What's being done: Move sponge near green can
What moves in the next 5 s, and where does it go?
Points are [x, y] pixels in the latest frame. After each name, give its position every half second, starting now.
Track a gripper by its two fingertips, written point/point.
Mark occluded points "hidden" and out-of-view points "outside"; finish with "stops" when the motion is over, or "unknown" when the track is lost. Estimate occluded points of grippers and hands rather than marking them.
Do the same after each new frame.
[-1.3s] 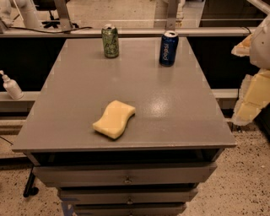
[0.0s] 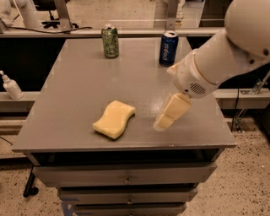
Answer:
yellow sponge: [114, 119] [114, 119] [114, 119] [114, 119] [114, 118] [115, 121] [131, 107] [147, 92] [143, 87] [138, 79] [135, 71]
robot gripper: [158, 128]/[159, 118] [135, 132]/[138, 120] [120, 134]/[123, 120] [111, 133]/[115, 118] [107, 132]/[112, 114] [112, 134]/[114, 117] [130, 117]/[129, 102] [147, 99]/[144, 86] [143, 94]/[140, 82] [137, 86]/[136, 75] [134, 77]/[132, 67]

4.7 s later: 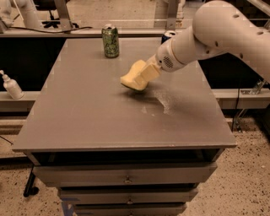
yellow sponge: [137, 76] [134, 69] [131, 62] [123, 59] [119, 58] [118, 58] [119, 59] stops
robot gripper: [136, 83]/[135, 72] [132, 75]/[131, 65] [129, 68]/[128, 59] [121, 65]/[121, 56] [117, 64]/[116, 55] [115, 64]/[115, 55] [113, 64]/[114, 54] [112, 65]/[114, 54] [110, 67]/[112, 54] [115, 64]/[116, 53] [123, 64]/[124, 55]

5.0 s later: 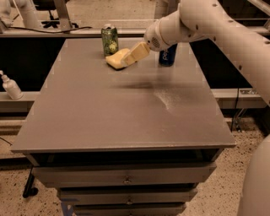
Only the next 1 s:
robot gripper: [123, 64]/[124, 55] [142, 62]/[142, 56] [165, 62]/[166, 57]

